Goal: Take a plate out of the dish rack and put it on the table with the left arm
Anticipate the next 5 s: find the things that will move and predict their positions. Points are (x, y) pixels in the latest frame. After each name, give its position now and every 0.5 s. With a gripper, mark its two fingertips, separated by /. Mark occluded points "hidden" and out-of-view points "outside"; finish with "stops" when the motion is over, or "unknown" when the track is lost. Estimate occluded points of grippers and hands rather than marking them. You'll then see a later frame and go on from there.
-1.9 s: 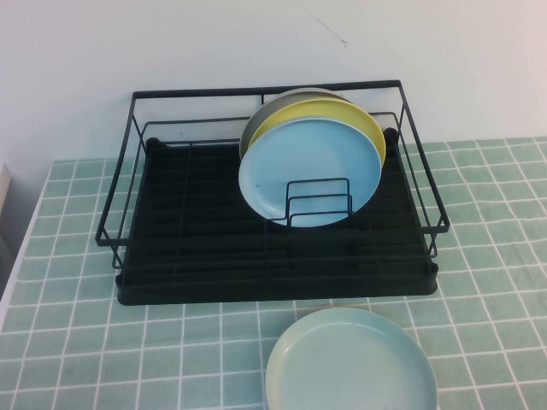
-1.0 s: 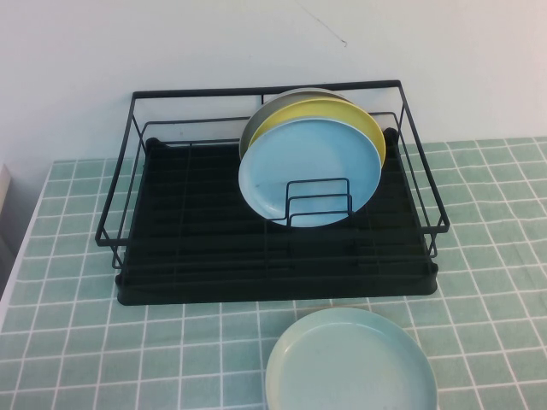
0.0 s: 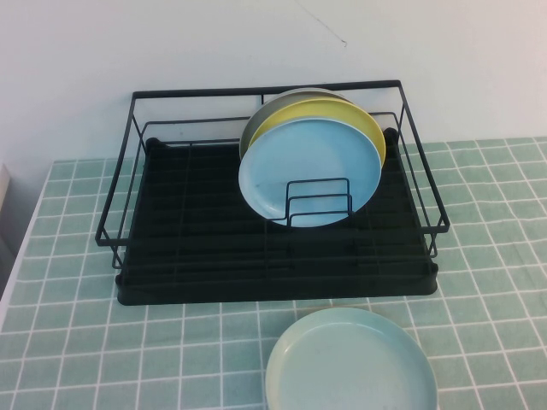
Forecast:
light blue plate: (309, 173) (309, 173) (309, 173) (309, 173) (309, 173) (309, 173) (309, 173) (311, 173) (311, 153) (316, 94) (361, 169)
robot's left gripper: outside outside outside (71, 56)/(71, 56) (235, 133)/(235, 133) (281, 121)/(293, 142) (293, 111)/(305, 138) (299, 122)/(308, 140) (296, 112)/(300, 120) (279, 13)/(285, 21) (340, 94)/(347, 100)

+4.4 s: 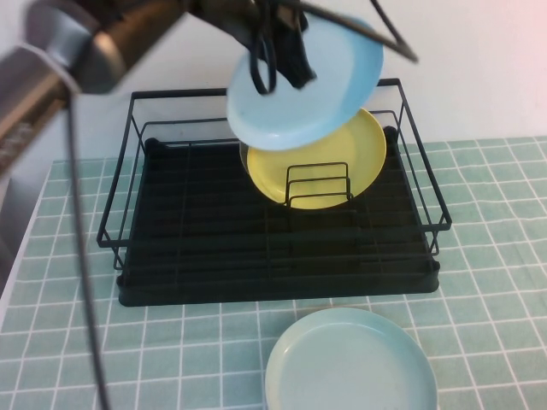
light blue plate: (305, 83) (360, 138) (368, 291) (362, 351) (354, 366) (352, 382) stops
robot's left gripper: (284, 27)/(290, 35) (319, 68)/(325, 75) (320, 283)/(327, 287) (312, 317)/(319, 319) (295, 312)/(322, 322) (247, 183)/(249, 184) (217, 161)/(218, 161) outside outside outside outside

